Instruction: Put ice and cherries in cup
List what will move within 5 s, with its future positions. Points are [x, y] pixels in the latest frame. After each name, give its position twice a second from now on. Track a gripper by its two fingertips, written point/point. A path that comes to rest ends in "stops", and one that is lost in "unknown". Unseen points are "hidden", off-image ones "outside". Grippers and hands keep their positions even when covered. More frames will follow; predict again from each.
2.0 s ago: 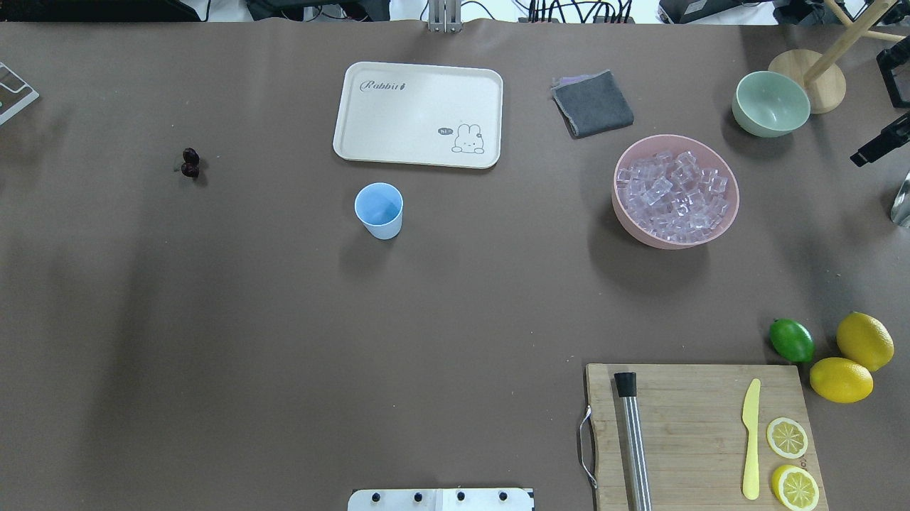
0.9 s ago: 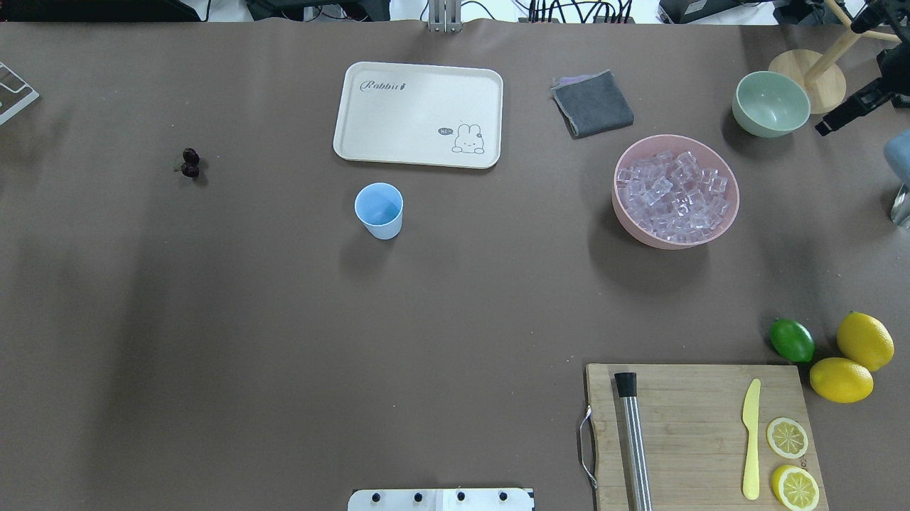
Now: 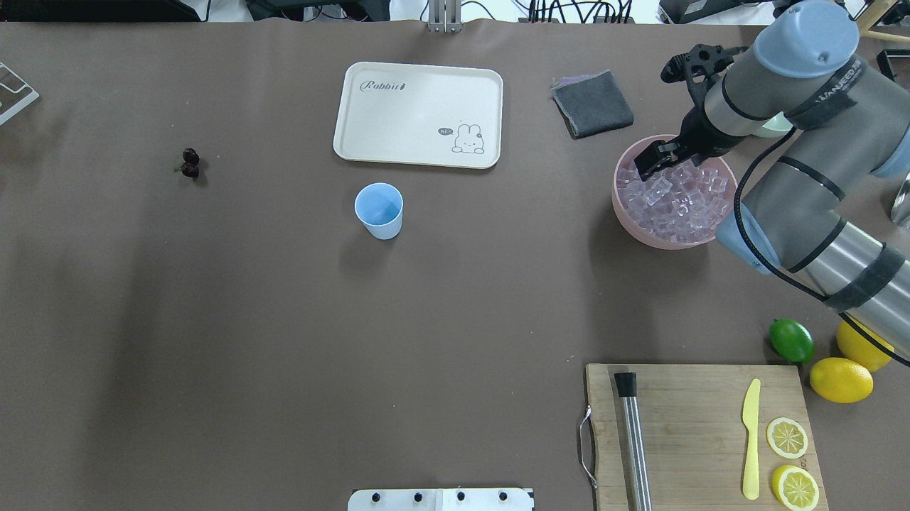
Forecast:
robot's right gripper: [642, 176]/[691, 162] [641, 195]/[690, 181] [650, 204]/[700, 189] [673, 211]/[724, 198] [668, 209]/[720, 196] [671, 222]/[717, 211] [683, 233]/[724, 223] [684, 233]/[720, 224] [690, 228]/[708, 224] [693, 227]/[705, 224] [693, 222]/[699, 220]

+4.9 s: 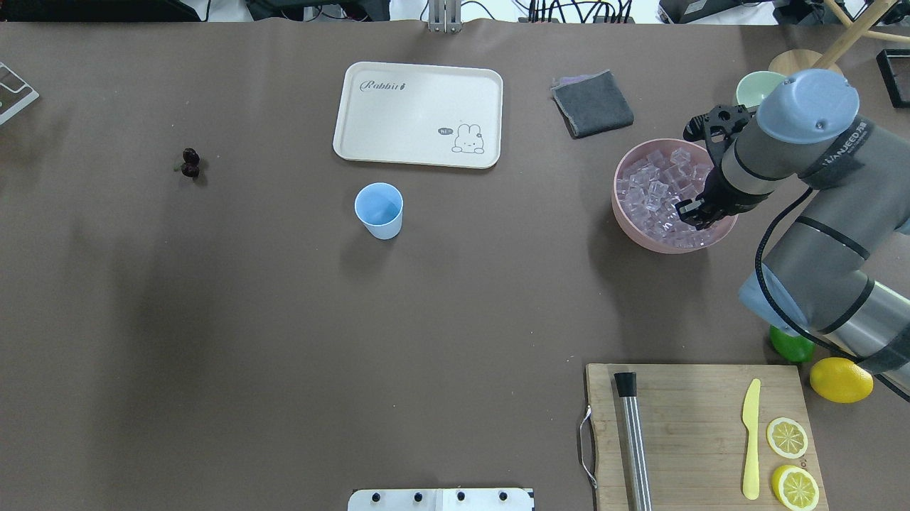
clear ice cube: hidden [687, 216] [687, 216] [687, 216] [687, 216] [689, 216] [691, 217] [692, 216] [694, 212] [695, 207] [656, 172]
robot's right gripper: [695, 224]/[701, 222] [675, 217]/[710, 208] [668, 220]/[719, 205] [671, 221]/[718, 206] [675, 219]/[718, 206] [678, 218]/[711, 208] [687, 215]/[700, 211] [687, 215]/[699, 211] [690, 215]/[702, 211] [691, 206]/[704, 202] [650, 174]/[664, 170]

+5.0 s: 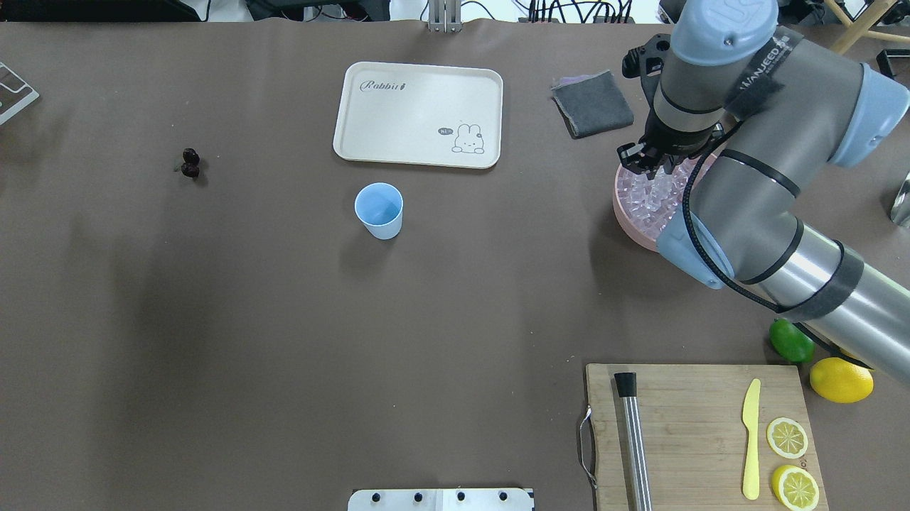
clear ice cube: [655, 172] [546, 147] [427, 156] [401, 172] hidden hidden hidden hidden [382, 214] stops
robot's right gripper: [649, 174]/[663, 170] [540, 145]/[554, 144] [420, 143]/[434, 143] [387, 175]/[400, 175] [376, 196]/[389, 196] [373, 196]/[386, 195] [375, 194]/[389, 193] [358, 183]/[403, 180] [457, 119]/[517, 112] [637, 165]/[693, 147] [666, 208]/[716, 192]

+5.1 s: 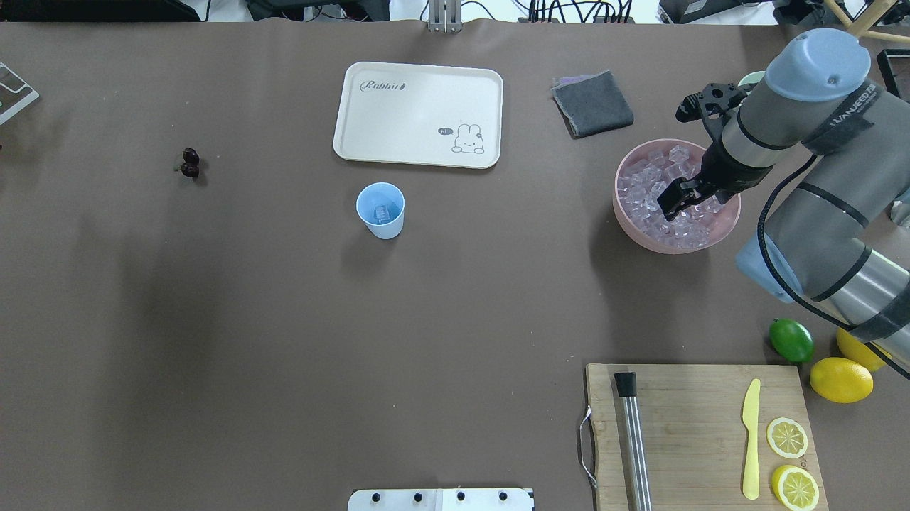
clear ice cube: [690, 238] [690, 238] [690, 238] [690, 238] [690, 238] [690, 240] [690, 240] [680, 227] [638, 174] [518, 114] [426, 123]
robot's left gripper: outside outside outside outside outside outside outside outside outside/[8, 142] [27, 132]/[72, 147] [96, 133]/[140, 147]
robot's right gripper: [668, 215]/[716, 199] [666, 225]/[714, 210] [668, 239]/[713, 225] [669, 241]/[703, 230] [673, 243]/[698, 234] [674, 243]/[697, 235] [675, 243]/[690, 237] [671, 234]/[685, 229] [625, 173]/[642, 169] [507, 109]/[526, 109] [415, 113]/[433, 114]

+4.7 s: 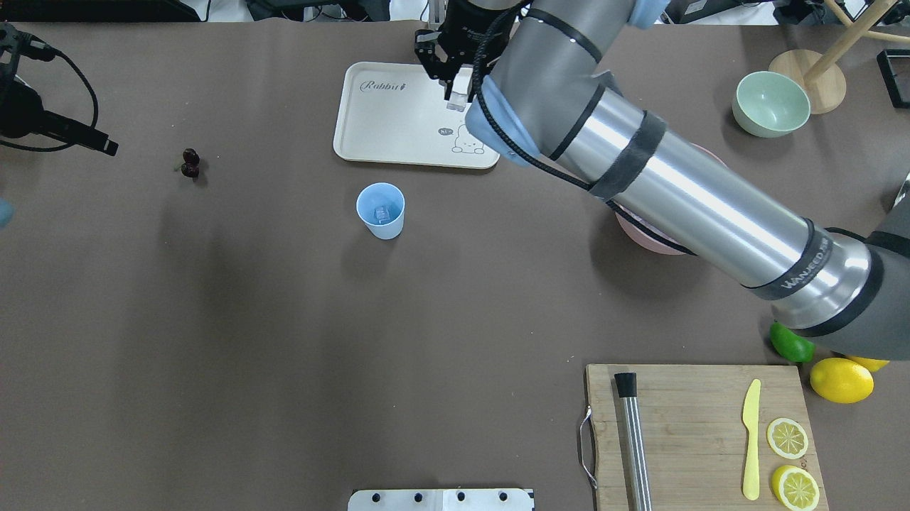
clear ice cube: [456, 101] [399, 143] [383, 177] [376, 206] [377, 218] stops
dark cherries: [191, 163] [191, 163] [191, 163] [191, 163] [191, 163] [191, 163] [191, 163] [191, 164] [188, 162] [222, 160] [280, 160]
robot's left gripper: [68, 134]/[112, 148] [109, 134]/[154, 148] [124, 137]/[168, 152] [131, 137]/[174, 152] [153, 137]/[195, 151] [168, 145]/[210, 161] [167, 155]/[207, 170] [173, 159]/[199, 169] [181, 159]/[191, 163] [182, 148]/[189, 150] [219, 112]/[227, 114]
robot's right gripper: [450, 97]/[468, 99] [392, 138]/[410, 139] [370, 180]/[386, 180] [369, 199]/[386, 198] [361, 190]/[413, 186] [521, 125]/[586, 118] [778, 140]/[835, 120] outside outside outside outside

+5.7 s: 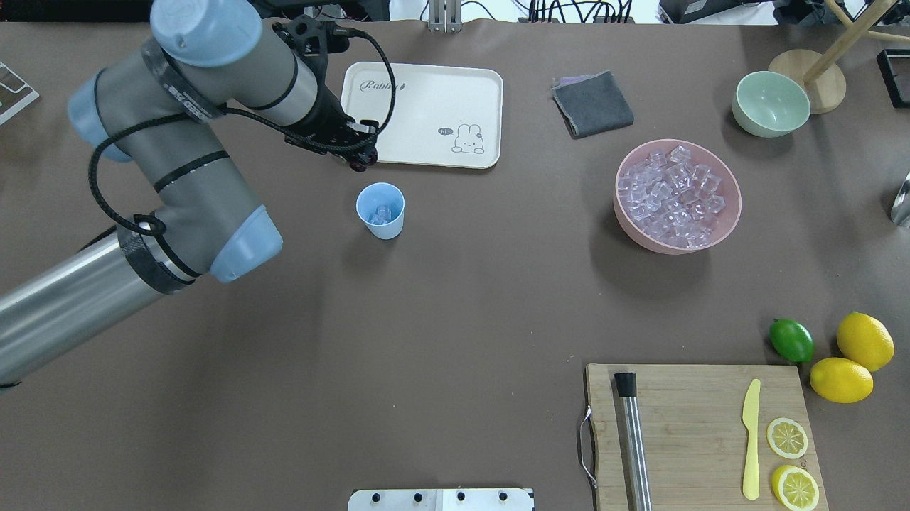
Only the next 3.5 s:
dark cherries: [360, 160] [378, 189] [388, 206] stops
robot's left gripper: [353, 156]/[361, 156] [377, 189]/[385, 189] [370, 196]/[389, 198] [298, 162]/[349, 170] [78, 86]/[129, 104] outside outside outside

